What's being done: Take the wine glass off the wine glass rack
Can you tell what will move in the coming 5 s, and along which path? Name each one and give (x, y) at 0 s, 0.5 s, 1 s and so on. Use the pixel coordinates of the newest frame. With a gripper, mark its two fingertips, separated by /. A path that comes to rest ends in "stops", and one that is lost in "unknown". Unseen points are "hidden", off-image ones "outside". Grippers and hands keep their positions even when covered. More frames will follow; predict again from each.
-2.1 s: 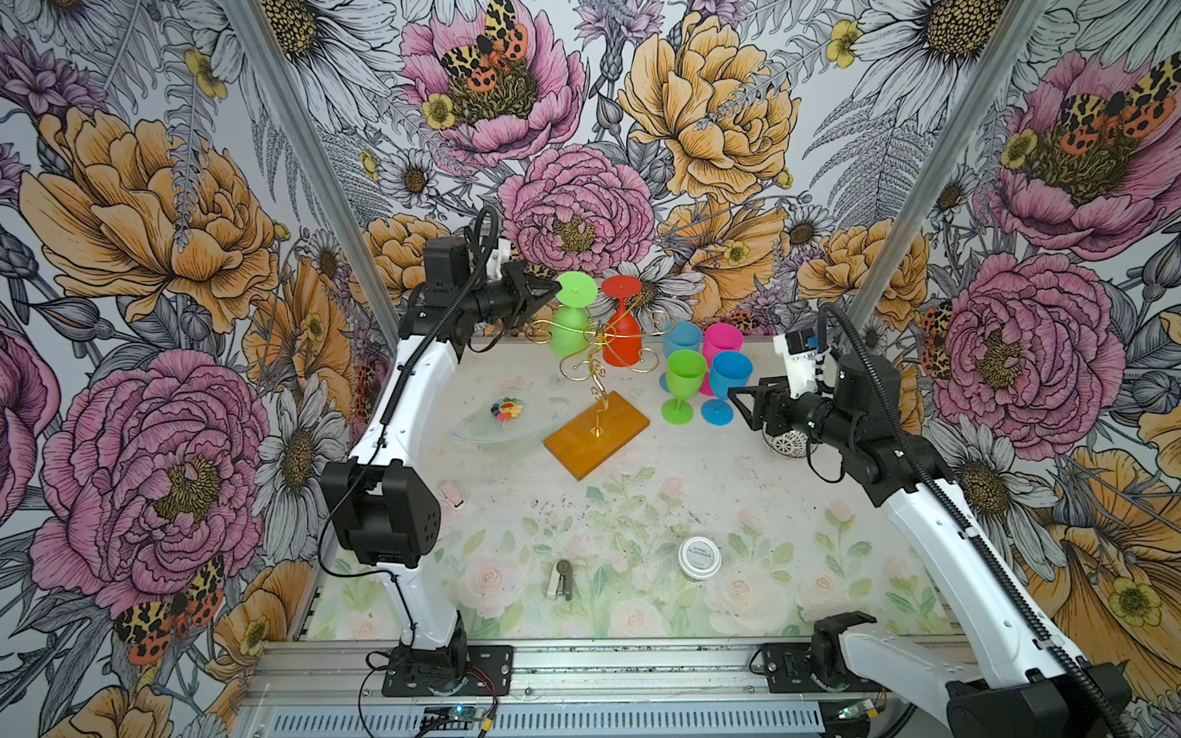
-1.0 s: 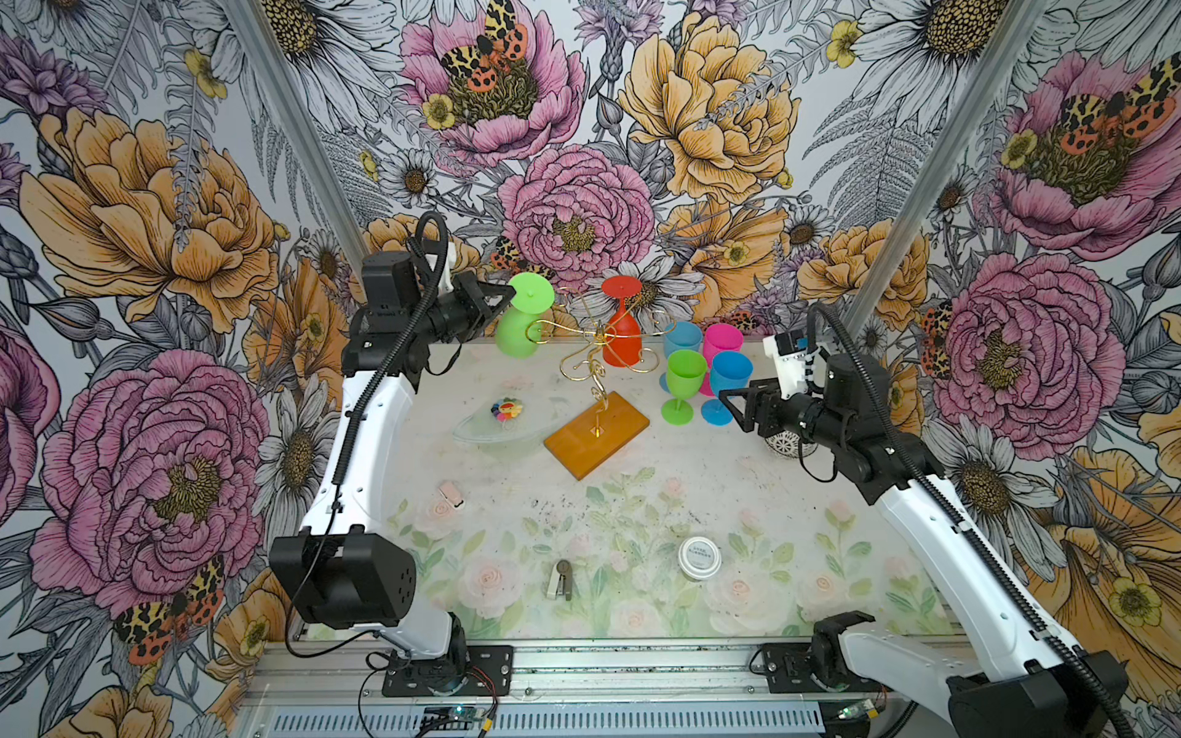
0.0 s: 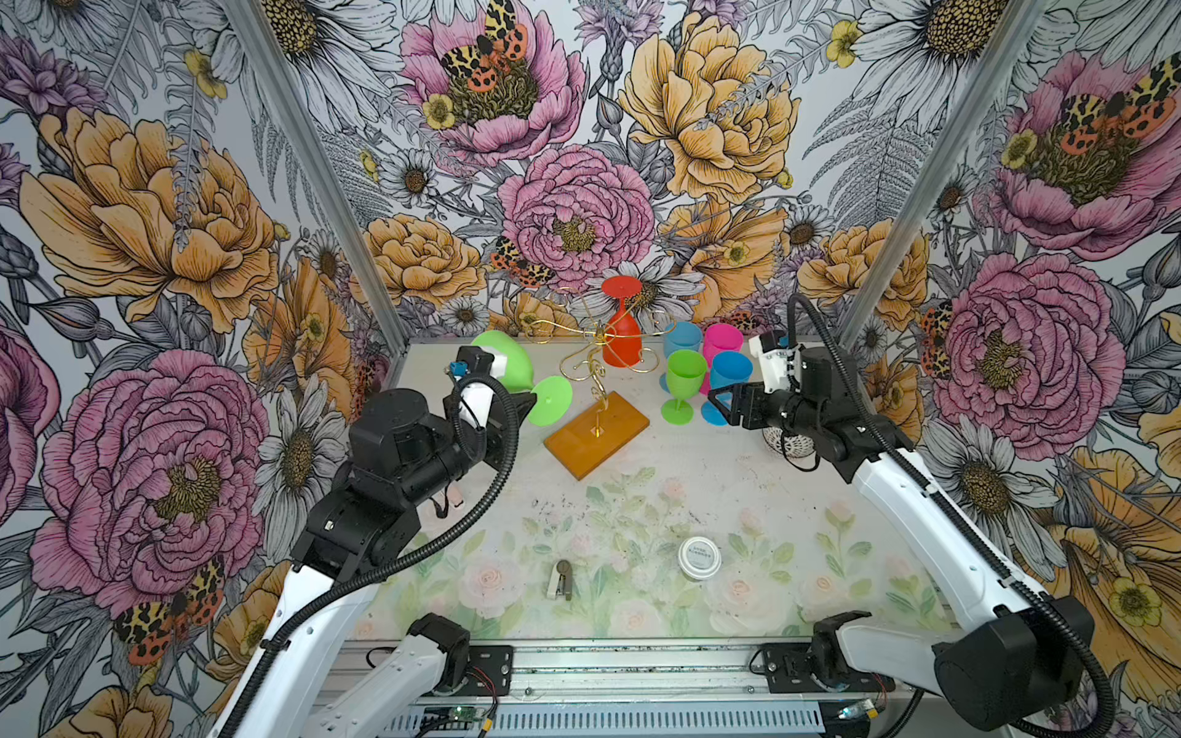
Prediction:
green wine glass: (517, 373) (564, 422) (612, 464) (631, 478) (636, 472) (637, 465) (637, 458) (640, 458) (642, 454) (658, 442) (678, 424)
robot's left gripper: (533, 396)/(535, 397) (569, 469)/(571, 471) (609, 529)/(610, 532) (621, 542)/(621, 544) (616, 531)/(616, 533) (615, 525)/(615, 526) (617, 518)/(616, 519) (616, 518)/(616, 519) (618, 512)/(614, 521) (616, 503)/(615, 528) (608, 457)/(631, 500)
robot's right gripper: (709, 394)/(735, 392) (705, 397)/(730, 397) (702, 409)/(726, 412) (682, 395)/(703, 398) (663, 421)/(684, 421) (657, 423)/(672, 424) (655, 427)/(664, 427) (660, 426)/(661, 426) (664, 425)/(665, 425) (680, 411)/(680, 411) (704, 395)/(705, 395)

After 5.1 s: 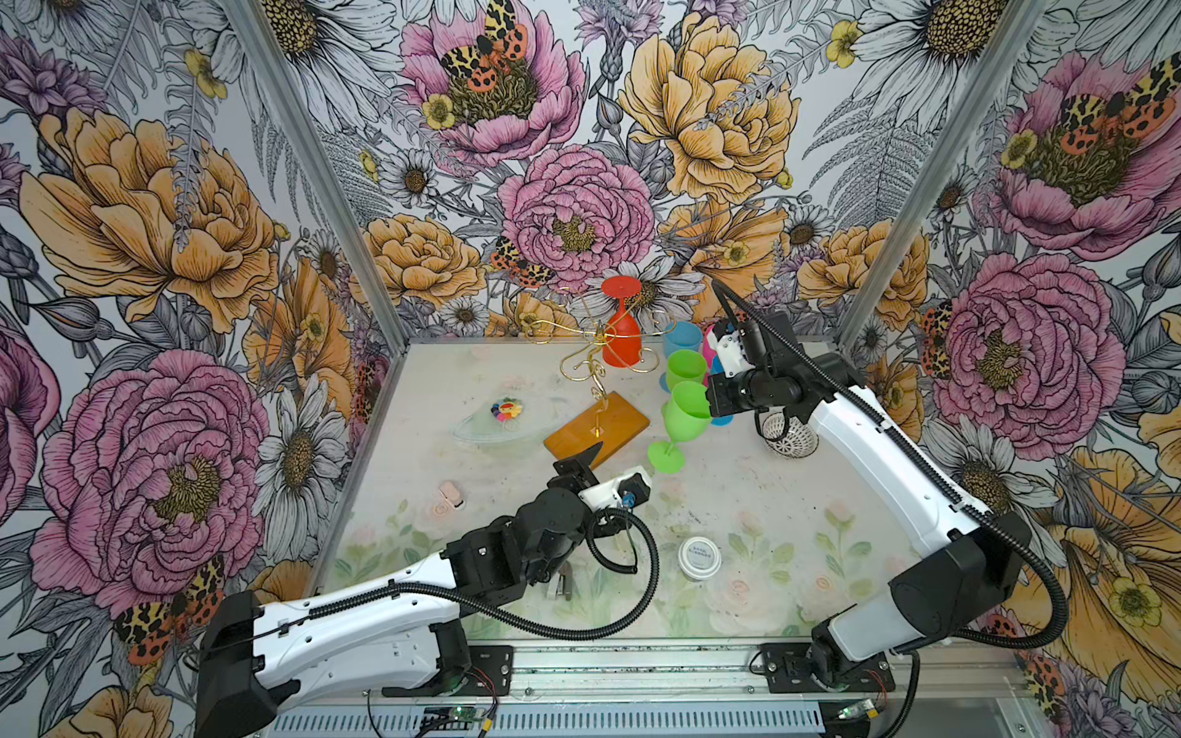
robot's left gripper: (601, 444)/(630, 486) (560, 421)/(603, 455) (526, 418)/(575, 442) (517, 415)/(567, 437) stops
robot's right gripper: (709, 395)/(710, 395) (718, 387)/(719, 387) (714, 389)/(715, 389) (710, 394)/(711, 394) (708, 396)/(710, 396) (700, 396)/(715, 394) (718, 346)/(740, 349) (684, 295)/(702, 302) (651, 276)/(663, 285) (636, 282)/(645, 291) (631, 283)/(638, 292)

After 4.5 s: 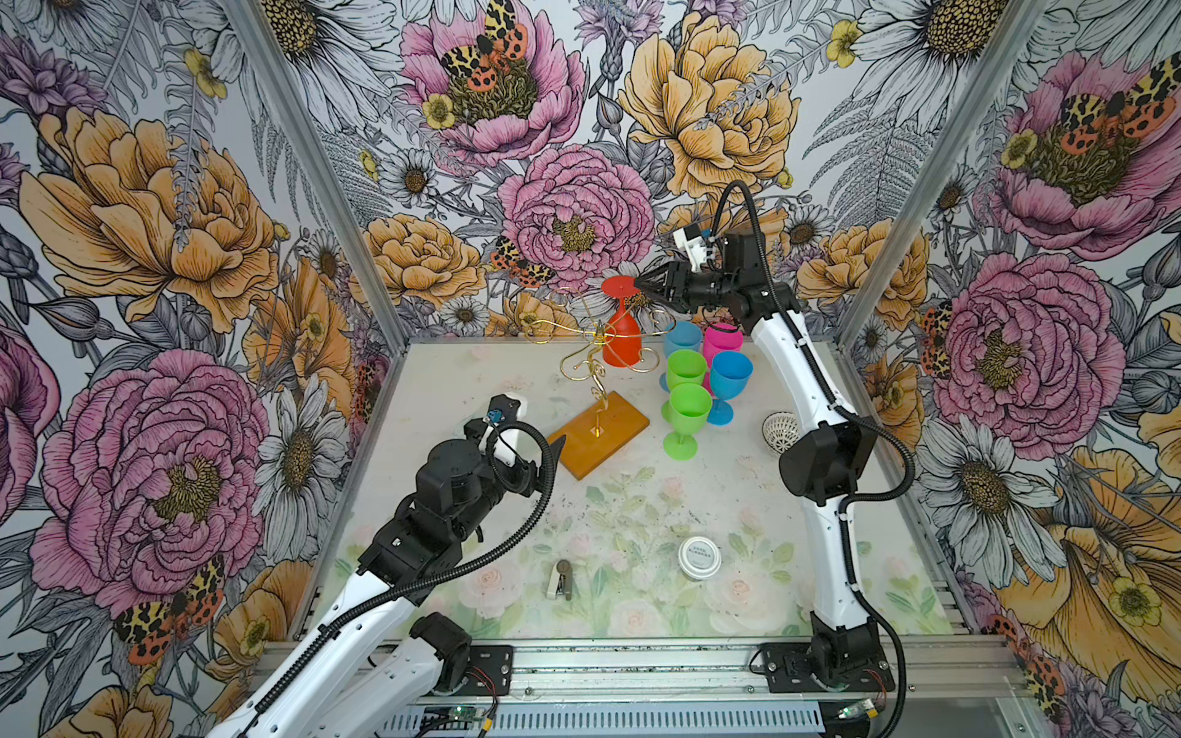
red wine glass: (622, 327) (620, 327) (616, 318) (617, 312) (620, 307) (623, 302) (632, 302) (629, 311) (610, 312) (603, 301) (603, 277)
robot's right gripper: (636, 282)/(645, 291) (631, 283)/(638, 292) (631, 281)/(634, 285) (630, 281)/(630, 281) (632, 278)/(632, 279) (637, 274)/(637, 274) (645, 276)/(645, 277) (644, 283)/(644, 284) (624, 285)/(625, 285) (618, 273)/(618, 273) (619, 256)/(619, 256)

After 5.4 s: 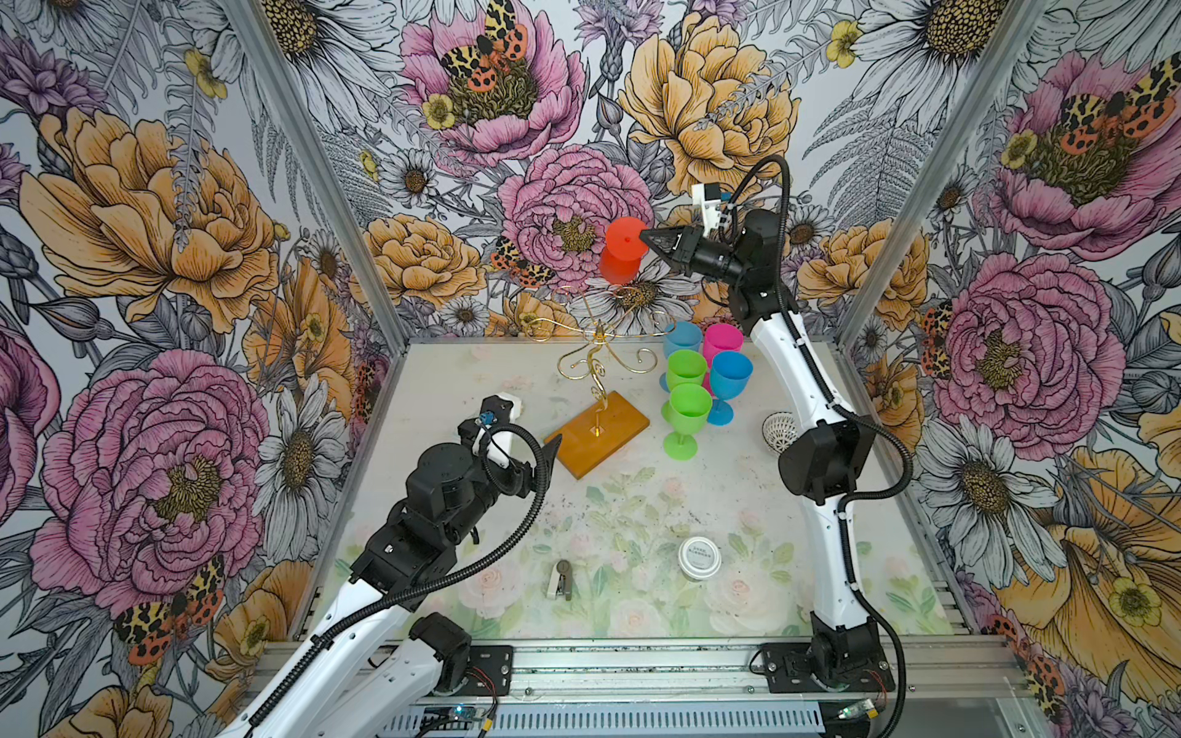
red wine glass: (624, 251) (694, 249) (737, 294) (721, 359) (680, 411) (664, 415) (649, 420) (644, 425) (641, 430) (638, 435) (629, 450)
robot's left gripper: (506, 415)/(559, 437) (518, 417)/(566, 440) (554, 405)/(589, 427) (583, 404)/(607, 423) (606, 420)/(619, 429) (626, 432)/(632, 438) (629, 437)/(633, 442) (632, 442)/(633, 444) (634, 444)/(635, 444) (628, 457)/(628, 457) (617, 494)/(618, 496)
robot's right gripper: (644, 233)/(644, 233) (708, 241)/(708, 241) (741, 294)/(741, 294) (721, 366)/(721, 366) (684, 417)/(685, 416) (663, 432)/(663, 432) (657, 424)/(658, 424) (655, 422)/(655, 422) (653, 425)/(655, 421) (674, 410)/(685, 397) (685, 388)/(705, 389)

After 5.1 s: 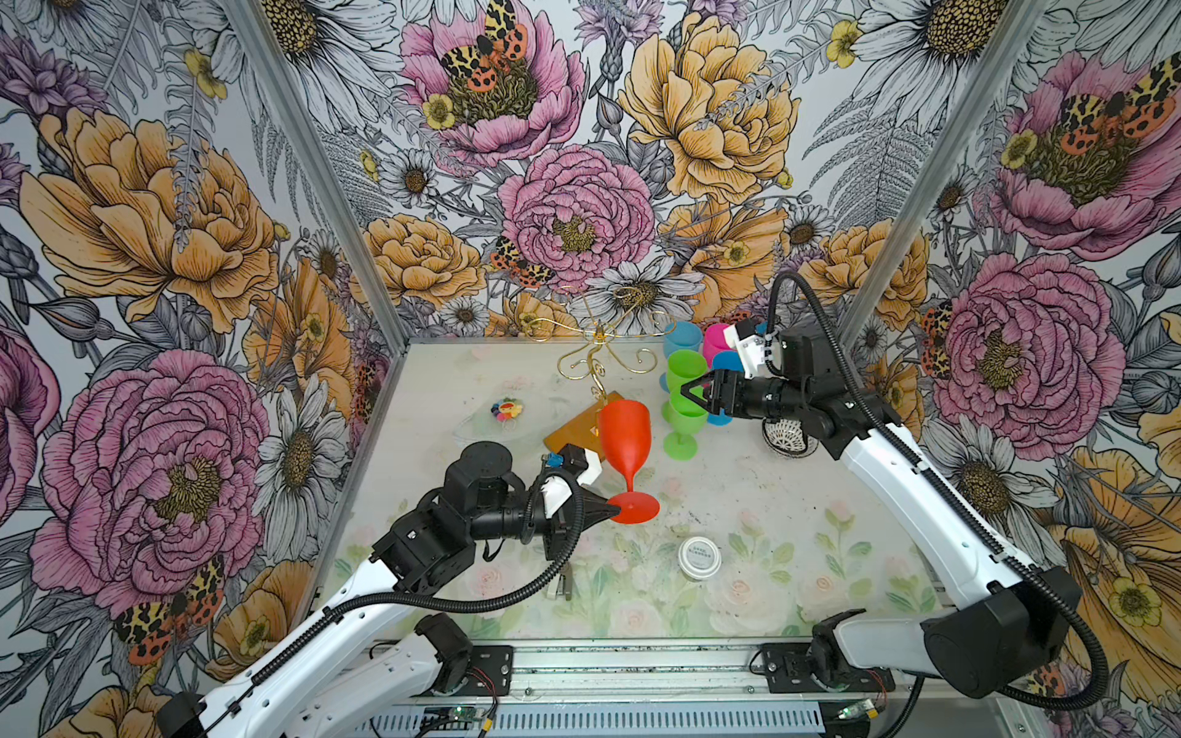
red wine glass: (627, 454) (633, 470) (632, 462) (633, 456) (637, 454) (637, 454) (658, 453) (690, 452) (719, 452) (731, 431) (730, 424)
robot's left gripper: (617, 507)/(618, 510) (618, 526)/(619, 529) (609, 514)/(609, 516) (606, 505)/(605, 507) (604, 499)/(604, 501) (602, 495)/(600, 508) (599, 488)/(606, 527) (569, 440)/(607, 480) (538, 430)/(586, 456) (525, 432)/(574, 452) (523, 432)/(572, 451)
robot's right gripper: (682, 389)/(702, 393) (670, 391)/(687, 395) (656, 405)/(673, 407) (655, 415)/(666, 417) (655, 418)/(657, 418) (658, 418)/(659, 418) (676, 410)/(677, 410) (715, 420)/(716, 420) (745, 426)/(746, 426) (759, 409)/(760, 409) (756, 401)/(757, 401)

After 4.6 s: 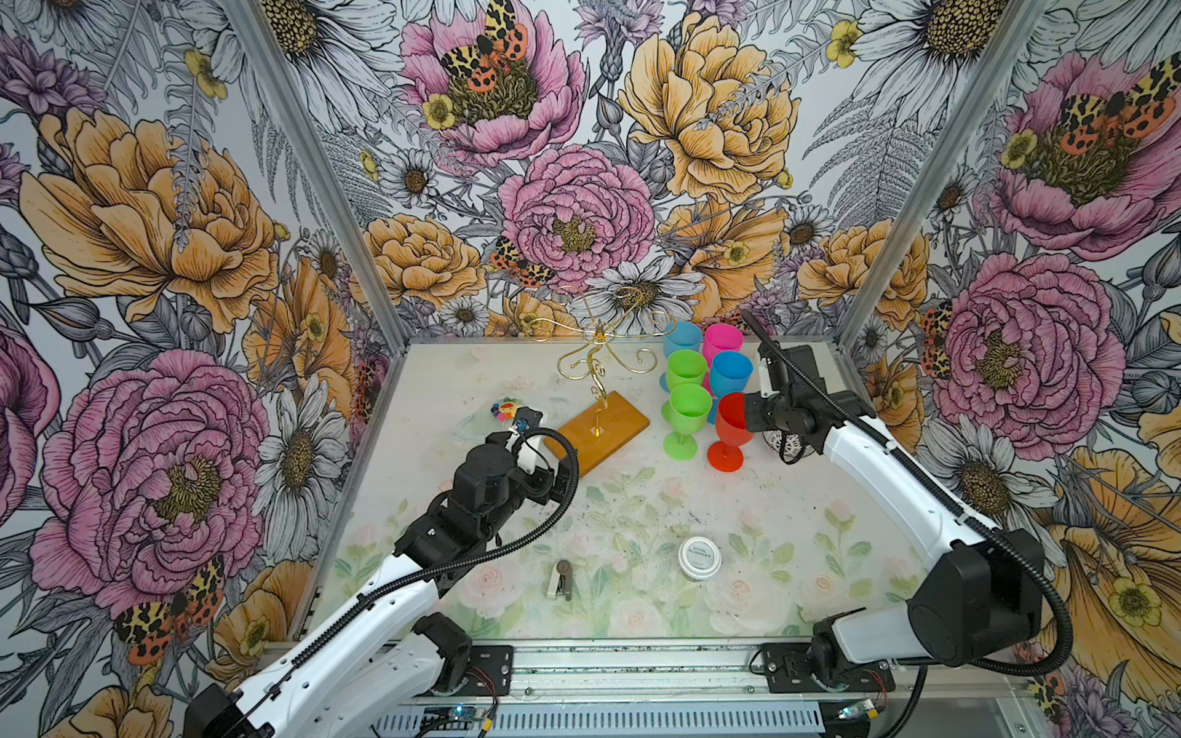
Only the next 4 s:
robot's left gripper: (525, 432)/(574, 452) (523, 432)/(572, 451) (523, 432)/(572, 452) (520, 431)/(570, 450) (469, 424)/(519, 424) (462, 437)/(510, 436) (448, 439)/(495, 436) (441, 428)/(488, 423) (442, 428)/(489, 423)
robot's right gripper: (760, 407)/(761, 407) (755, 401)/(756, 401) (754, 403)/(755, 403) (745, 402)/(766, 401) (786, 381)/(832, 387) (801, 427)/(847, 440) (799, 435)/(847, 450) (784, 433)/(832, 445) (784, 425)/(832, 437)

